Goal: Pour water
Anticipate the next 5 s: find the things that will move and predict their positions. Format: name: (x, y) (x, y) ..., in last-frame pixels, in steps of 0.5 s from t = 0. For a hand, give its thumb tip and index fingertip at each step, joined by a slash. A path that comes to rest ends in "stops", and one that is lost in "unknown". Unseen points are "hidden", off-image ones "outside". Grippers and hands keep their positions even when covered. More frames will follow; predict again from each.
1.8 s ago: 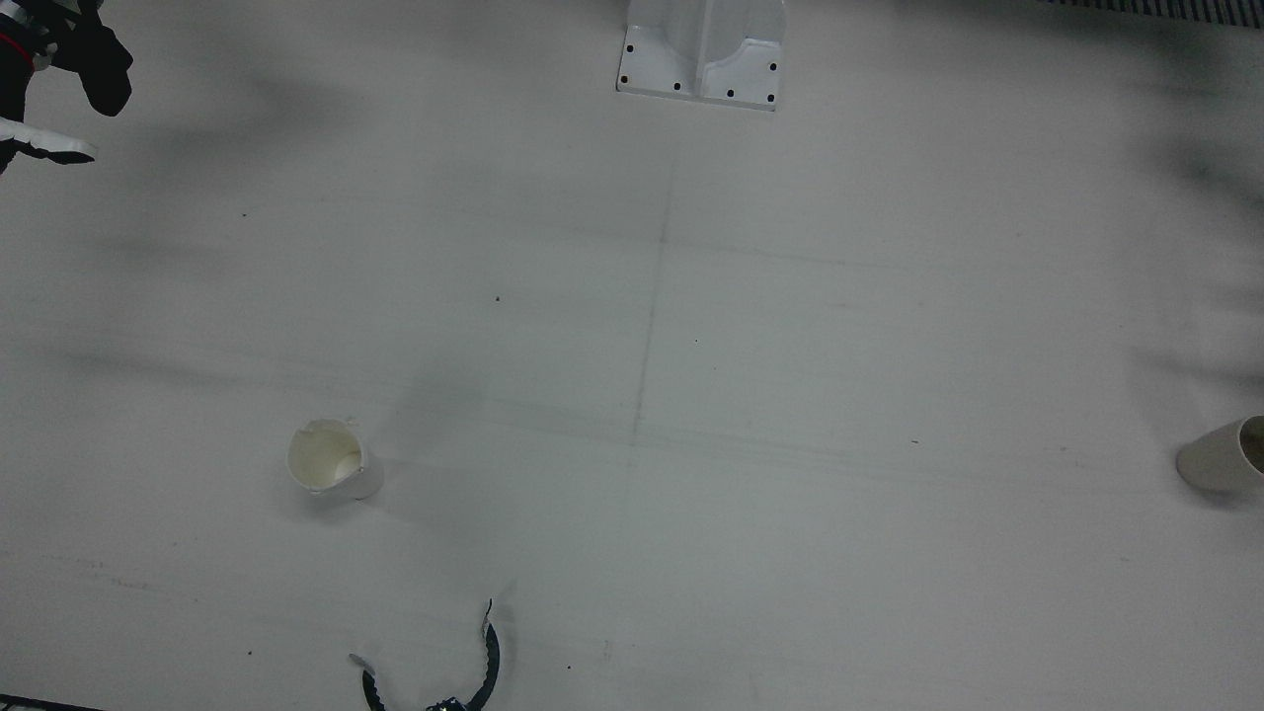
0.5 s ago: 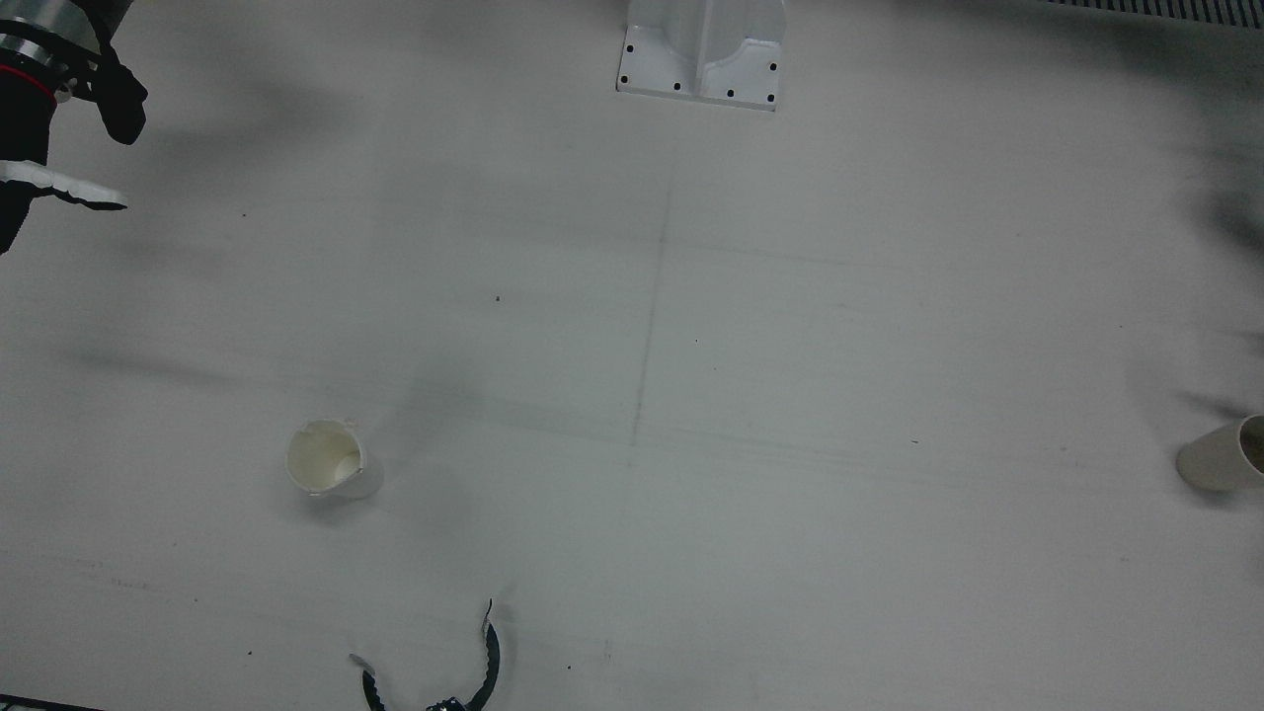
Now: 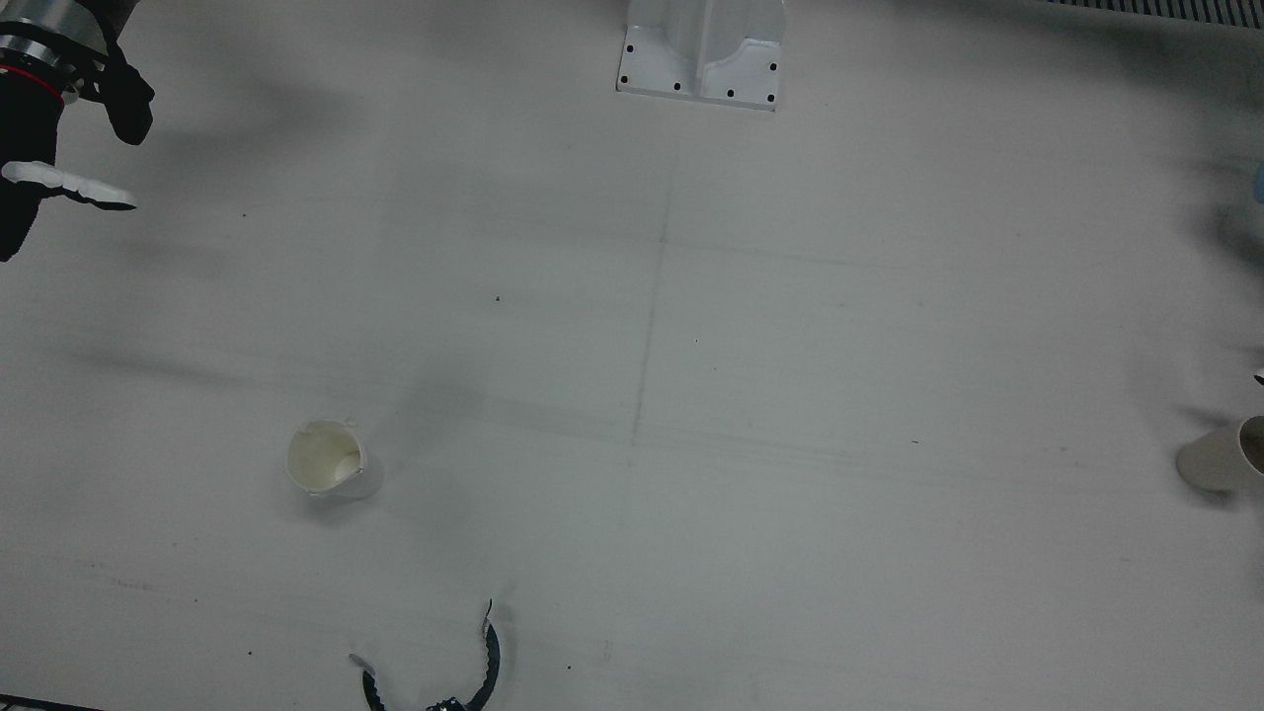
left robot hand: (134, 205)/(0, 340) (143, 197)/(0, 342) (147, 195)/(0, 345) (147, 198)/(0, 346) (148, 200)/(0, 348) (147, 200)/(0, 348) (147, 199)/(0, 348) (147, 197)/(0, 348) (148, 196)/(0, 348) (154, 198)/(0, 349) (160, 201)/(0, 350)
right robot hand: (1254, 375)/(1262, 529) (1246, 378)/(1262, 532) (1234, 378)/(1262, 532) (1220, 375)/(1262, 531) (1210, 373)/(1262, 529) (1214, 369)/(1262, 526) (1210, 372)/(1262, 525) (1199, 381)/(1262, 524) (1188, 391)/(1262, 523) (1194, 398)/(1251, 505) (1201, 406)/(1237, 485)

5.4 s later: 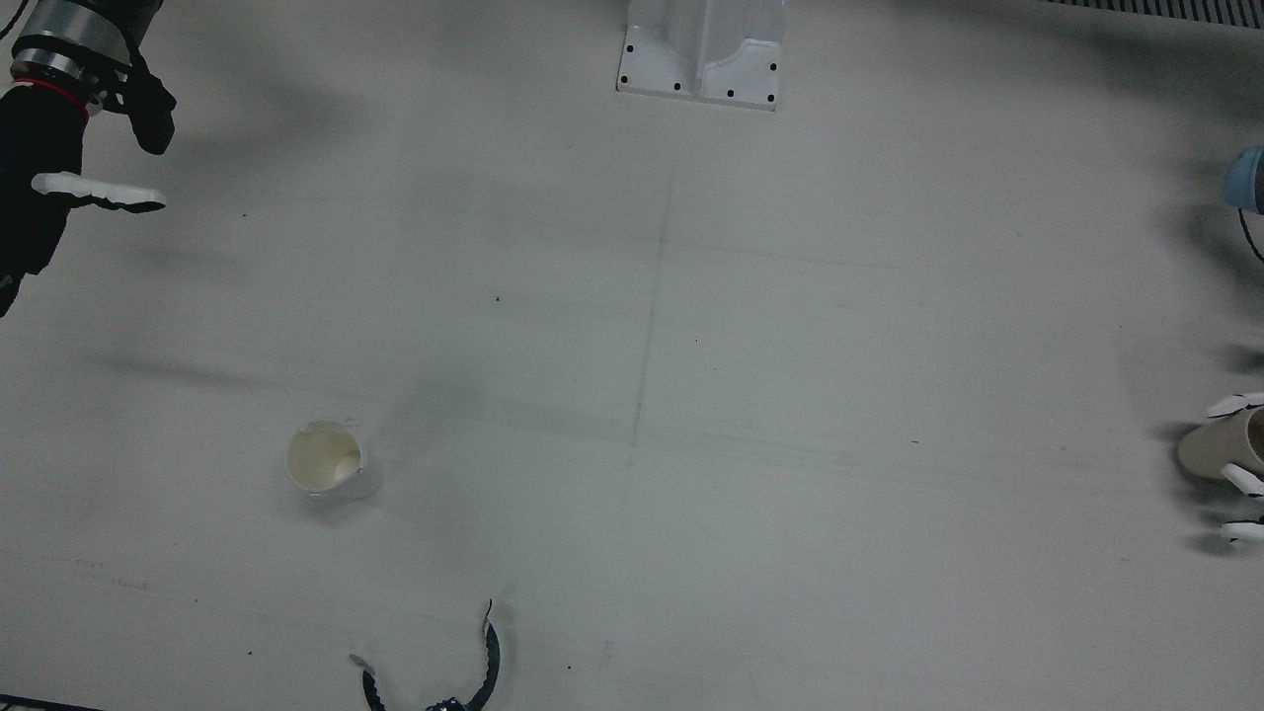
white paper cup: (332, 460) (332, 460) (332, 460) (332, 460) (332, 460) (332, 460) (333, 460) (336, 455) (342, 442) (344, 424) (341, 403)
beige paper cup: (1232, 444) (1228, 436) (1228, 435) (1230, 434) (1232, 433) (1235, 432) (1238, 429) (1241, 426) (1243, 425) (1232, 422) (1207, 418)
left robot hand: (166, 203)/(0, 352) (197, 291)/(52, 450) (252, 340)/(141, 483) (290, 366)/(195, 499) (317, 379)/(229, 503) (344, 391)/(263, 508) (361, 406)/(282, 519) (377, 416)/(309, 514) (391, 420)/(347, 484) (397, 411)/(366, 458) (393, 387)/(365, 437)
right robot hand: (1207, 413)/(1225, 468) (1205, 405)/(1219, 462) (1205, 405)/(1220, 462) (1206, 404)/(1222, 462) (1208, 404)/(1224, 461) (1211, 403)/(1227, 460) (1216, 398)/(1230, 455) (1219, 395)/(1233, 452) (1220, 395)/(1235, 452) (1206, 391)/(1220, 449) (1177, 383)/(1184, 443)

